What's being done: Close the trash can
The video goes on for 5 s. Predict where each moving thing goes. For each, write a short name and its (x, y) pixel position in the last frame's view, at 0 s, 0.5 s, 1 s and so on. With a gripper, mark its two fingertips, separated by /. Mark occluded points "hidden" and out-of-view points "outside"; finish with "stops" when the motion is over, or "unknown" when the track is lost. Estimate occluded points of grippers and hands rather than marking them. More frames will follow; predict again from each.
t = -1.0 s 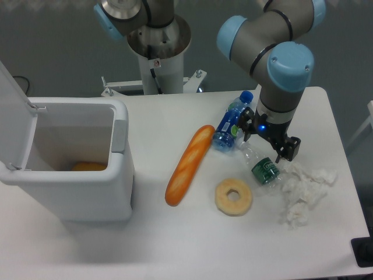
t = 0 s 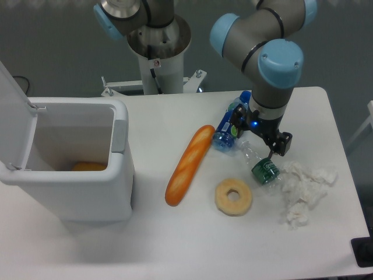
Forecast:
white trash can lid: (8, 114) (8, 114) (8, 114) (8, 114) (8, 114) (8, 114) (8, 114) (8, 114) (10, 113) (15, 113) (24, 117)
gripper: (269, 154)/(240, 135) (252, 140)/(217, 128) (195, 124)/(155, 116) (148, 91)/(103, 85) (88, 68)/(37, 56) (44, 60)/outside (24, 67)/outside (20, 77)/outside (32, 91)/outside (47, 97)/outside (75, 105)/(23, 91)

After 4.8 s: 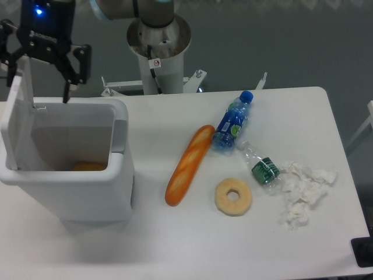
white trash can lid: (18, 114) (30, 121) (42, 127) (51, 132) (57, 134) (60, 136) stops
gripper: (64, 100)/(12, 85) (87, 112)/(36, 100) (109, 127)/(59, 116) (125, 131)/(78, 121) (133, 133)/(89, 125) (137, 138)/(94, 130) (139, 141)/(97, 134) (140, 143)/(98, 136) (141, 140)/(96, 133) (240, 140)/(199, 137) (295, 155)/(259, 147)

